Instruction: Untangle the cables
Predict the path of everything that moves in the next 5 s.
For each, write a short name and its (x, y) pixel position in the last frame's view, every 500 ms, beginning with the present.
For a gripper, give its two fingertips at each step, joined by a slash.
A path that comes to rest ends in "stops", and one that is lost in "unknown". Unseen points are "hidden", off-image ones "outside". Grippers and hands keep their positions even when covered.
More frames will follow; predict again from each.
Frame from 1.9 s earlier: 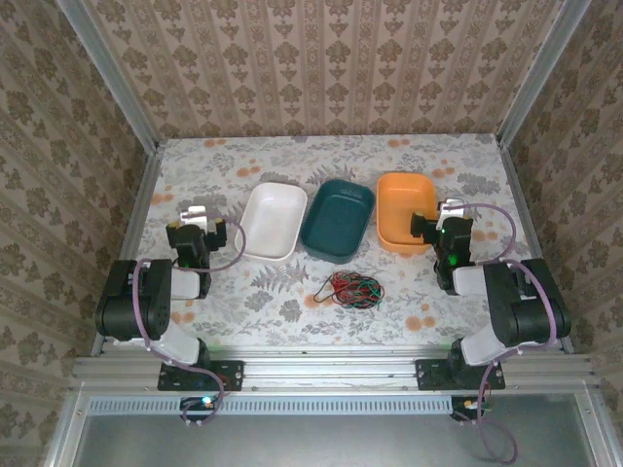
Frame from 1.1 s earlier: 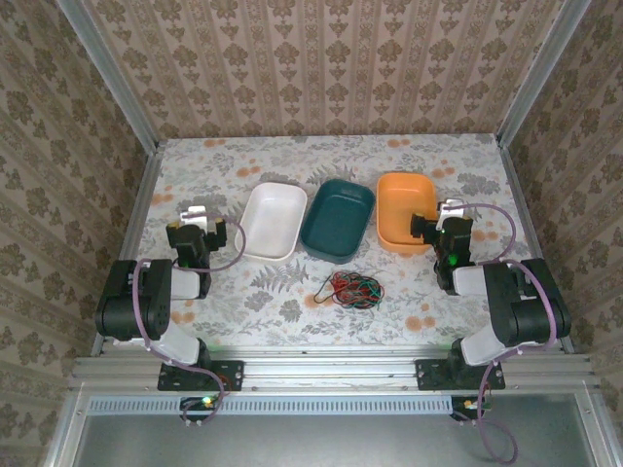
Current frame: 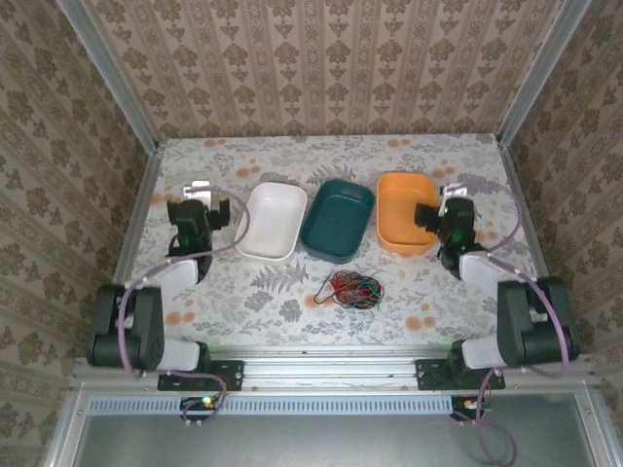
red cable: (355, 289) (355, 289) (355, 289) (355, 289) (371, 279) (372, 275) (371, 277) (375, 279) (379, 282) (391, 253) (406, 217)
red cable: (352, 288) (352, 288) (352, 288) (352, 288) (366, 281) (367, 279) (365, 281) (367, 283) (370, 286) (367, 279) (364, 269)
red cable: (350, 289) (350, 289) (350, 289) (350, 289) (363, 284) (364, 283) (361, 285) (362, 288) (362, 290) (358, 285) (353, 277)
red cable: (349, 288) (349, 288) (349, 288) (349, 288) (361, 284) (361, 283) (359, 286) (359, 288) (360, 290) (354, 287) (347, 281)
black and green cable bundle: (354, 290) (354, 290) (354, 290) (354, 290) (366, 284) (363, 281) (360, 282) (362, 283) (365, 285) (358, 281) (348, 276)
robot's left gripper: (182, 200)/(218, 200) (278, 217)/(312, 231) (327, 253)/(351, 278) (336, 256)/(358, 280) (346, 252)/(367, 277) (351, 272)/(355, 277) (342, 265)/(352, 278) (343, 268)/(352, 281) (352, 274)/(354, 278) (346, 275)/(346, 275) (334, 280)/(334, 280)
robot's right gripper: (425, 205)/(454, 208) (376, 232)/(404, 228) (379, 286)/(393, 286) (381, 288)/(382, 288) (382, 267)/(383, 267) (385, 263)/(385, 263) (383, 258)/(384, 258) (380, 259)/(381, 259) (377, 261)/(378, 261) (395, 237)/(396, 237) (444, 185)/(445, 185)

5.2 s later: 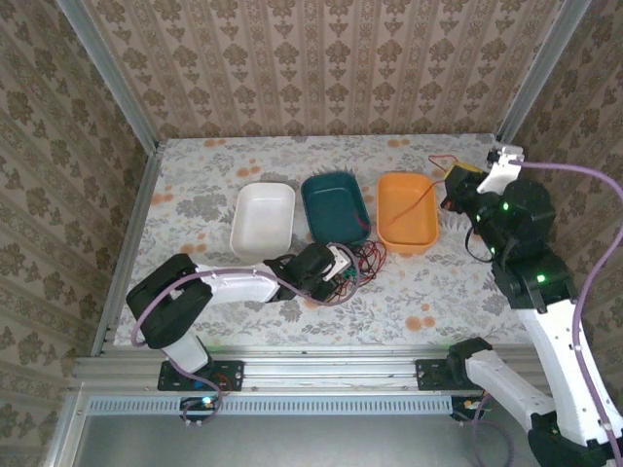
red cable: (412, 202) (405, 201) (401, 202) (402, 206) (402, 210) stops
red cable: (362, 266) (361, 266) (360, 266) (360, 266) (360, 266) (360, 266) (360, 266) (359, 267) (364, 264) (378, 248) (414, 238)
robot's right gripper: (453, 164)/(454, 165) (443, 148)/(444, 149) (423, 196)/(424, 196) (413, 227)/(414, 227) (407, 210)/(420, 216) (387, 225)/(400, 228) (374, 252)/(382, 254) (367, 255)/(375, 257) (375, 253)/(376, 254) (413, 226)/(414, 227) (476, 191)/(477, 191)

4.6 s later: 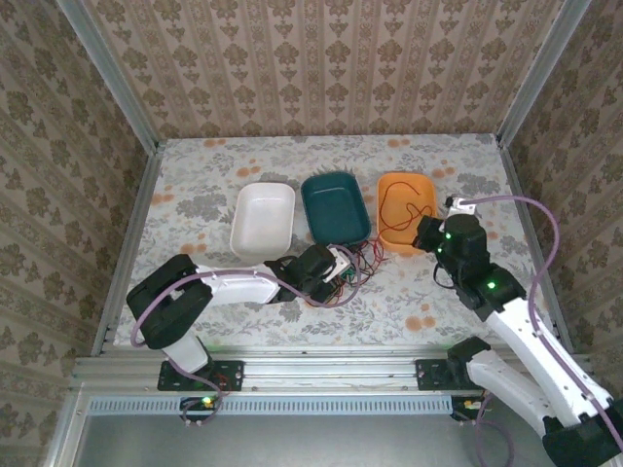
red cable: (382, 244) (423, 237) (461, 222) (488, 176) (404, 190) (403, 216) (404, 221) stops
robot's right gripper: (425, 218)/(426, 218) (489, 186)/(490, 186) (537, 170)/(538, 170) (481, 143)/(482, 143) (431, 171)/(432, 171) (425, 205)/(425, 205) (411, 224)/(412, 224) (392, 230)/(403, 234) (390, 224)/(403, 227) (378, 256)/(386, 258) (372, 254)/(379, 256)

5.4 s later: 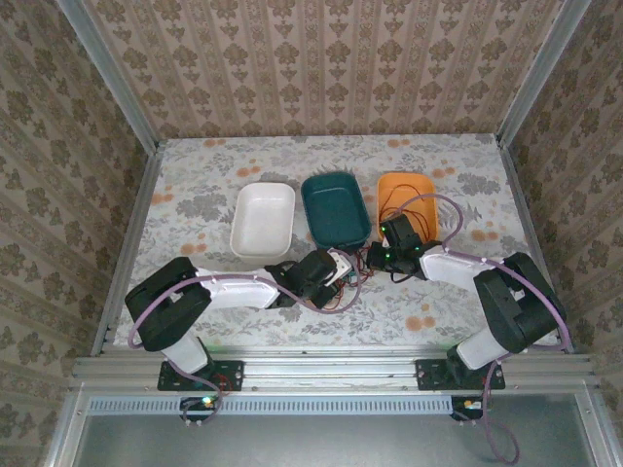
red cable: (350, 274) (368, 261) (378, 250) (403, 250) (418, 248) (413, 243) (411, 241) (421, 237) (438, 231) (445, 198) (485, 171)
red cable: (343, 280) (358, 270) (361, 270) (367, 279) (377, 281) (382, 274) (385, 271) (376, 272) (361, 273) (355, 269) (354, 268)
black and green cable bundle: (341, 272) (349, 268) (353, 267) (362, 273) (370, 280) (373, 281) (373, 281) (360, 279) (340, 275) (332, 272) (332, 272)
robot's left gripper: (331, 283)/(331, 283) (331, 285)/(331, 285) (331, 285)/(331, 285) (320, 290)/(320, 290) (319, 289)/(319, 289) (332, 268)/(344, 285) (379, 265)/(389, 286) (371, 281)/(371, 281) (339, 282)/(339, 282) (332, 278)/(332, 279) (331, 276)/(331, 276)
robot's right gripper: (370, 259)/(372, 259) (383, 233)/(383, 233) (414, 213)/(415, 213) (460, 213)/(461, 214) (505, 212)/(506, 213) (468, 214)/(469, 214) (459, 216)/(459, 217) (464, 211)/(465, 212) (523, 201)/(524, 202) (534, 157)/(535, 157) (506, 107)/(507, 107)

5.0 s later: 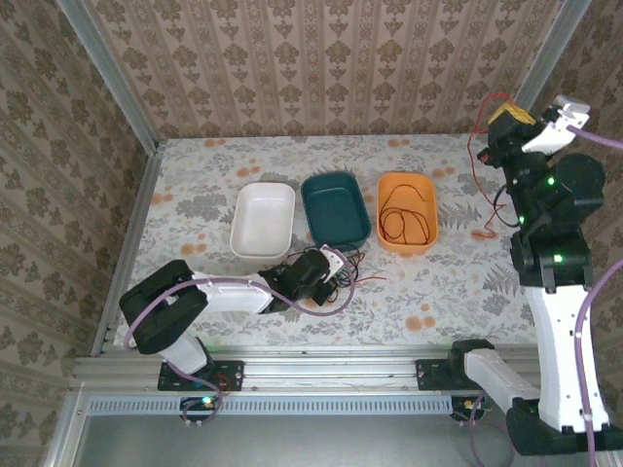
red cable: (485, 171) (458, 148) (449, 169) (431, 195) (405, 206) (401, 213) (400, 218) (402, 223) stops
robot's right gripper: (505, 106)/(506, 106) (515, 75)/(516, 76) (503, 78)/(504, 79) (442, 160)/(443, 160) (426, 148)/(427, 148) (421, 153)/(422, 153) (448, 189)/(449, 190) (449, 198)/(450, 199) (417, 214)/(418, 214) (408, 200)/(423, 204) (384, 225)/(399, 225)

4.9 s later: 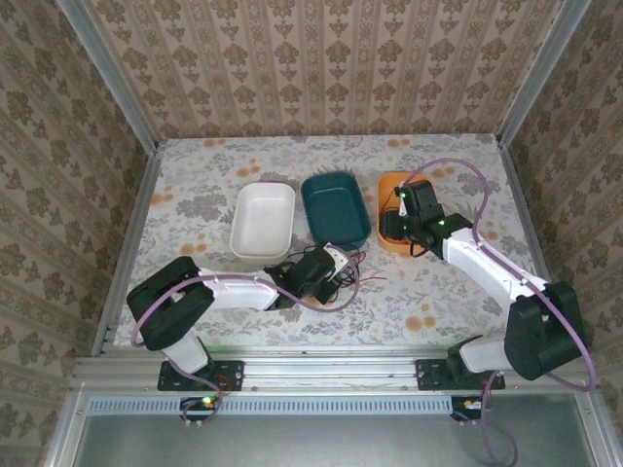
red cable: (354, 268) (354, 268) (354, 268) (354, 268) (354, 268) (361, 260) (388, 228) (425, 201) (413, 222) (409, 226) (409, 226)
robot's right gripper: (386, 223)/(401, 223) (394, 232)/(398, 232) (400, 221)/(409, 222) (365, 257)/(377, 256) (357, 256)/(367, 258) (366, 254)/(367, 254) (426, 203)/(427, 203) (451, 174)/(452, 174) (419, 210)/(420, 210) (416, 213)/(431, 218) (416, 208)/(431, 213)

